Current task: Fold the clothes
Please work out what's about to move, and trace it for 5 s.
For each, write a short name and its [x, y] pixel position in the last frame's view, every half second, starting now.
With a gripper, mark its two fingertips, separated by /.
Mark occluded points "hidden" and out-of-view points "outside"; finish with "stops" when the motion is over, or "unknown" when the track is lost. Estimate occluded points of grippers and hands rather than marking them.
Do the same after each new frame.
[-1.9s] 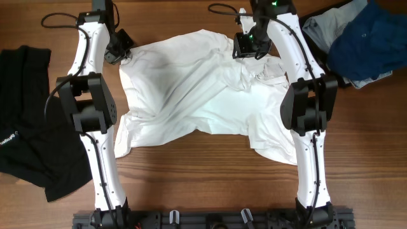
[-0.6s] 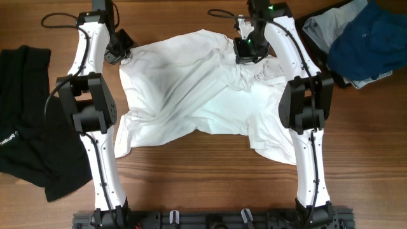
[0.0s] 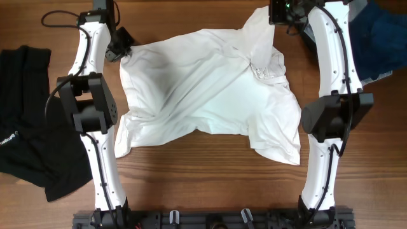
white t-shirt: [209, 88] [201, 82] [197, 75] [193, 67] [185, 69] [183, 74] stops
robot's left gripper: [126, 52]/[126, 52] [103, 16]/[103, 16] [93, 4]/[93, 4] outside outside [88, 9]/[88, 9] [89, 12]/[89, 12] [90, 14]/[90, 14] [90, 16]/[90, 16] stops
robot's right gripper: [271, 17]/[271, 17] [286, 12]/[286, 12] outside outside outside [265, 9]/[265, 9] [235, 3]/[235, 3] [215, 39]/[220, 37] [184, 48]/[201, 38] [228, 32]/[240, 31] [240, 41]/[240, 41]

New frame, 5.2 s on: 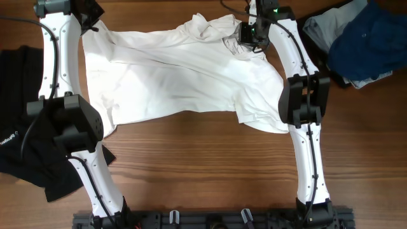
white t-shirt: [183, 74] [211, 72] [215, 73] [215, 73] [215, 73] [215, 73] [215, 73] [215, 73] [215, 73] [214, 66] [213, 59]
robot's right gripper: [243, 41]/[243, 41] [292, 43]/[292, 43] [278, 35]/[296, 41] [255, 22]/[271, 24] [224, 39]/[242, 35] [250, 26]/[268, 25] [230, 22]/[247, 21] [226, 31]/[245, 31] [235, 35]/[235, 35] outside outside

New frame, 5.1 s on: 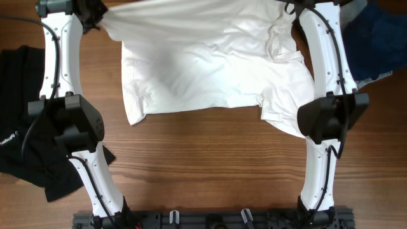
robot's left gripper: [97, 17]/[97, 17] outside [91, 0]/[91, 0] [98, 24]/[98, 24] outside [99, 1]/[99, 1] [89, 1]/outside [108, 53]/[114, 48] [130, 69]/[135, 66] [145, 97]/[150, 95] [140, 115]/[151, 108]
robot's right gripper: outside outside outside [286, 3]/[286, 3] outside outside outside [275, 33]/[304, 37] [281, 34]/[313, 39] [268, 105]/[296, 111] [262, 105]/[290, 112]

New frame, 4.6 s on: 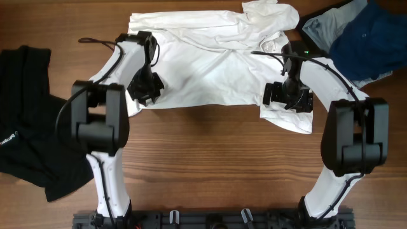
white t-shirt: [216, 62] [215, 62] [214, 63] [213, 64] [211, 69] [219, 87] [220, 87] [218, 89] [216, 104] [215, 109] [215, 109]
robot's left gripper: [146, 105]/[152, 102] [139, 115]/[150, 108] [144, 110]/[145, 110] [151, 117]/[151, 117] [148, 139]/[148, 139] [149, 136]/[149, 136] [127, 143]/[146, 128] [134, 129]/[134, 128] [156, 184]/[156, 184] [161, 187]/[161, 187] [161, 177]/[161, 177]
robot's right gripper: [268, 106]/[296, 111] [261, 108]/[289, 115] [273, 117]/[273, 117] [274, 115]/[274, 115] [271, 134]/[271, 134] [276, 170]/[279, 171] [261, 150]/[291, 161] [264, 144]/[296, 153] [263, 135]/[294, 144] [278, 136]/[298, 144] [279, 145]/[281, 146]

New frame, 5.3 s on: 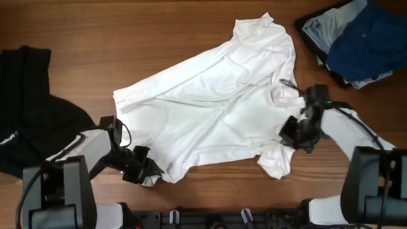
robot's left gripper: [160, 173]/[160, 173] [152, 166]/[152, 166] [150, 167]/[151, 167] [147, 168]/[147, 167] [145, 170]/[148, 160] [145, 170]/[148, 159] [145, 170]/[148, 158] [145, 170]/[149, 157] [145, 170]/[149, 156] [145, 170]/[149, 156] [147, 161]/[147, 161]
robot's right gripper: [283, 143]/[284, 143] [308, 145]/[308, 145] [310, 148]/[313, 152] [286, 137]/[306, 150] [266, 164]/[289, 177] [264, 171]/[286, 184] [264, 169]/[268, 172] [270, 141]/[280, 148] [293, 140]/[307, 152] [297, 149]/[303, 156] [304, 138]/[304, 138]

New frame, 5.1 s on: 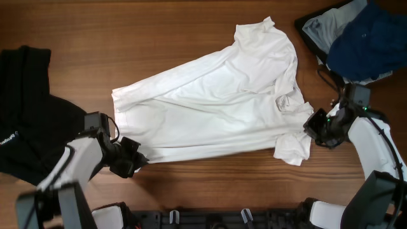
white t-shirt: [221, 104] [219, 105] [218, 91] stops
robot's left gripper: [145, 161]/[145, 161] [142, 163]/[142, 163] [131, 142]/[131, 141] [130, 126]/[130, 126] [130, 124]/[131, 123] [128, 120]/[131, 113] [118, 96]/[121, 91] [122, 98]/[125, 93] [127, 99]/[130, 94] [128, 102]/[131, 97] [127, 104]/[130, 98]
robot's right gripper: [307, 130]/[307, 130] [300, 126]/[300, 126] [293, 96]/[294, 96] [290, 90]/[290, 90] [271, 68]/[279, 69] [252, 31]/[273, 31] [248, 50]/[271, 48] [253, 35]/[279, 29] [248, 25]/[272, 20] [247, 32]/[268, 29] [246, 31]/[266, 29]

